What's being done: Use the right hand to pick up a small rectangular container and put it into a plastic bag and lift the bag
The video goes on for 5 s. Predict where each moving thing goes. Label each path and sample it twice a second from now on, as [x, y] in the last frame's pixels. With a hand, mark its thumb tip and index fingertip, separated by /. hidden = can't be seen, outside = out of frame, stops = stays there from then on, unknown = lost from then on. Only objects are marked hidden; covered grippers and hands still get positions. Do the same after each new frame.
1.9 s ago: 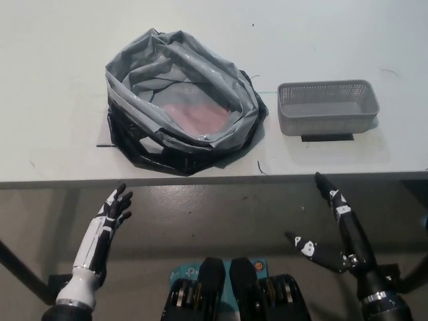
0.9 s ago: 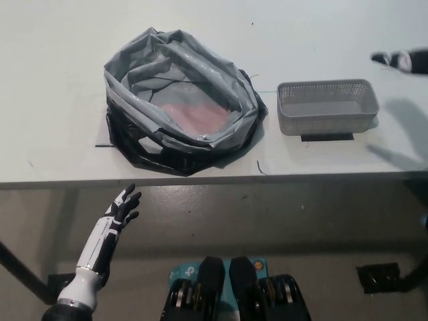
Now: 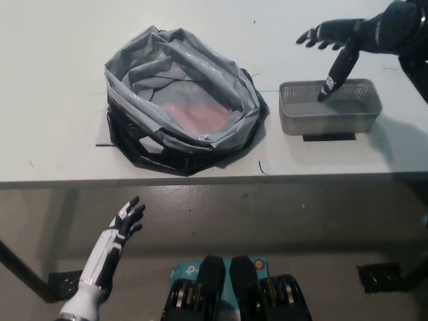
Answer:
left robot hand: [128, 218]/[138, 197] [128, 233]/[138, 212] [128, 235]/[139, 213] [129, 235]/[140, 213] [129, 235]/[140, 213] [130, 235]/[141, 213] [130, 235]/[141, 213] stops
right robot hand: [319, 100]/[297, 43] [328, 134]/[304, 88] [322, 122]/[302, 73] [319, 115]/[299, 64] [321, 117]/[301, 67] [326, 131]/[307, 84] [325, 138]/[310, 93] [324, 134]/[312, 95] [305, 113]/[289, 71] [294, 99]/[272, 50] [320, 110]/[302, 60]

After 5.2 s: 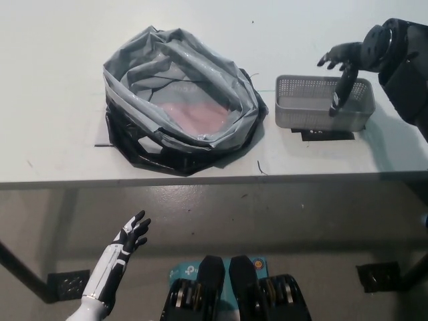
gray perforated rectangular basket: [324, 103] [324, 103] [324, 103] [324, 103] [324, 103] [324, 103] [324, 103] [324, 100] [322, 94] [319, 83] [316, 70]
left robot hand: [133, 233]/[144, 211] [133, 233]/[144, 211] [133, 233]/[144, 211] [133, 233]/[144, 211] [134, 228]/[145, 207] [136, 229]/[146, 207] [136, 229]/[148, 207] [138, 227]/[149, 205] [138, 223]/[149, 201] [138, 220]/[149, 198] [138, 218]/[150, 196]
right robot hand: [332, 114]/[318, 65] [325, 100]/[315, 47] [321, 94]/[311, 40] [323, 105]/[314, 53] [317, 107]/[307, 58] [317, 112]/[305, 64] [324, 119]/[309, 71] [324, 120]/[308, 75] [320, 115]/[309, 78] [318, 105]/[314, 74] [321, 94]/[322, 63]

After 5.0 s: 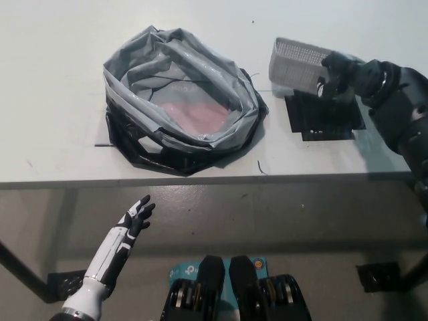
gray perforated rectangular basket: [316, 70] [312, 71] [299, 54] [296, 33] hidden [166, 18] [163, 59] [180, 91] [186, 100] stops
left robot hand: [138, 218]/[150, 196] [139, 219]/[150, 197] [140, 220]/[151, 198] [141, 220]/[151, 198] [143, 221]/[154, 200] [146, 223]/[157, 202] [148, 223]/[160, 201] [150, 221]/[162, 200] [152, 220]/[164, 199] stops
right robot hand: [321, 94]/[322, 63] [309, 66]/[322, 51] [311, 36]/[317, 34] [316, 13]/[313, 12] outside outside [166, 29]/[174, 23] [176, 72]/[180, 51] [178, 107]/[182, 63] [178, 86]/[178, 21] [205, 57]/[216, 0]

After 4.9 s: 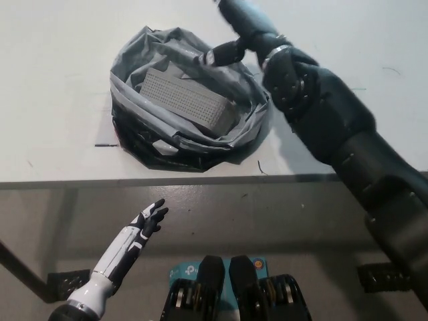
gray perforated rectangular basket: [187, 102] [187, 102] [187, 102] [187, 102] [187, 102] [187, 102] [187, 102] [191, 100] [196, 98] [192, 94] [181, 92]
black and gray plastic bag: [185, 100] [185, 100] [185, 100] [185, 100] [185, 100] [185, 100] [185, 100] [185, 99] [188, 98] [187, 97] [183, 91]
left robot hand: [153, 221]/[165, 199] [158, 220]/[167, 198] [158, 220]/[167, 198] [159, 221]/[167, 198] [160, 220]/[168, 198] [160, 219]/[168, 196] [160, 219]/[168, 195] [162, 219]/[170, 196] [162, 217]/[170, 194] [164, 210]/[172, 187] [166, 204]/[174, 181]
right robot hand: [195, 60]/[204, 0] [244, 44]/[262, 0] [240, 35]/[273, 0] [232, 25]/[272, 0] [227, 52]/[255, 4] [228, 82]/[242, 17] [230, 100]/[235, 35] [237, 112]/[242, 57] [248, 114]/[258, 74] [247, 85]/[250, 49] [240, 49]/[239, 15]

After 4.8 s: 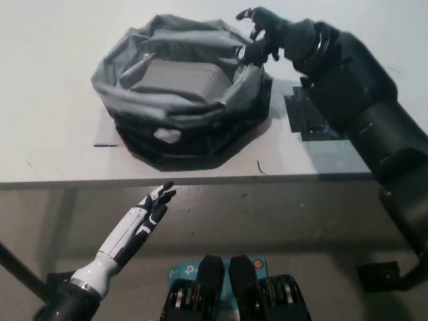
black and gray plastic bag: [184, 92] [183, 90] [171, 75] [146, 7] hidden [128, 10] [144, 84] [149, 87] [153, 89] stops
left robot hand: [165, 205]/[173, 182] [167, 201]/[175, 179] [166, 203]/[174, 182] [167, 203]/[175, 182] [168, 205]/[176, 185] [172, 211]/[179, 189] [172, 211]/[179, 189] [173, 212]/[180, 190] [174, 213]/[180, 191] [175, 212]/[181, 191] [174, 203]/[179, 184]
right robot hand: [237, 56]/[237, 17] [243, 38]/[243, 11] [241, 5]/[237, 1] outside outside outside [214, 27]/[209, 23] [225, 12]/[229, 10] [234, 0]/[245, 0] outside [317, 69]/[358, 18]

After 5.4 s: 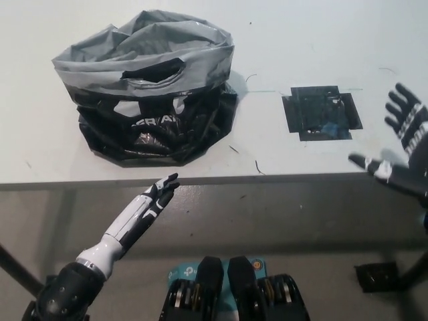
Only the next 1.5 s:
left robot hand: [172, 192]/[177, 175] [171, 198]/[176, 182] [163, 242]/[169, 228] [159, 262]/[165, 247]
right robot hand: [349, 157]/[397, 85] [318, 202]/[356, 135] [292, 286]/[317, 220] [275, 316]/[295, 240]

